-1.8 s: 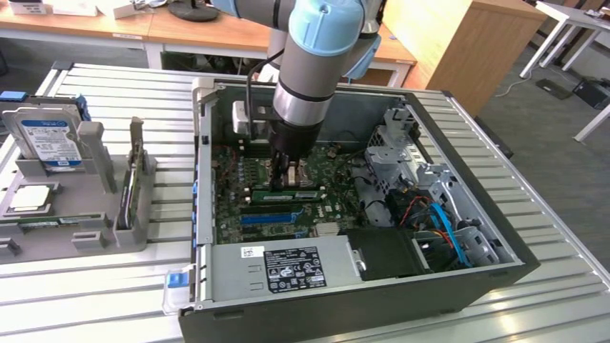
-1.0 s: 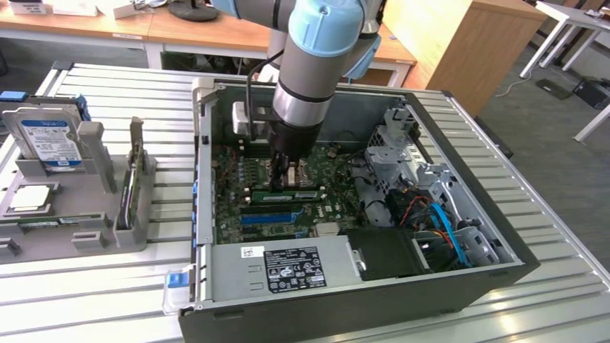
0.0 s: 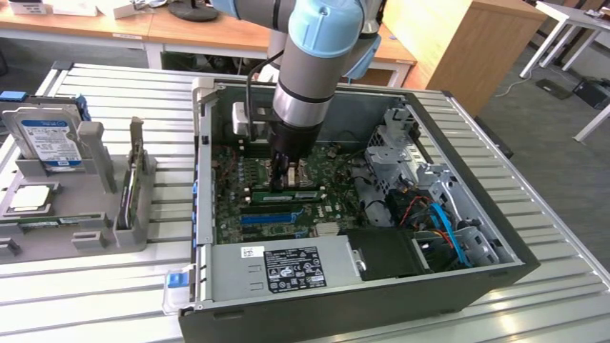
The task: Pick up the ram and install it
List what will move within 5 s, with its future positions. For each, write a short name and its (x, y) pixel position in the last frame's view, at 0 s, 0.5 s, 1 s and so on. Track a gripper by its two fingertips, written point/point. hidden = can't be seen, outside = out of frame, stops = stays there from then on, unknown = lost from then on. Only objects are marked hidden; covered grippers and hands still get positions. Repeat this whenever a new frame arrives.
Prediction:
black robot gripper: (276, 192)/(276, 190) (276, 192)/(276, 190) (276, 192)/(276, 190) (276, 193)/(276, 190) (276, 193)/(276, 190) (276, 193)/(276, 190) (276, 193)/(276, 190) (276, 193)/(276, 190) (277, 188)/(277, 185) (279, 183)/(279, 180) (279, 179)/(279, 176)

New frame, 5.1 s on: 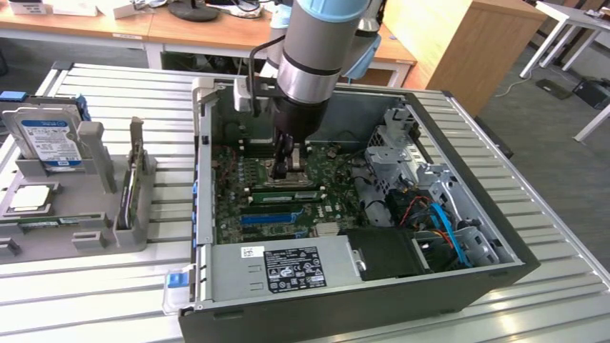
black robot gripper: (279, 178)/(279, 175) (279, 178)/(279, 175) (296, 177)/(296, 175) (302, 177)/(302, 174) stops

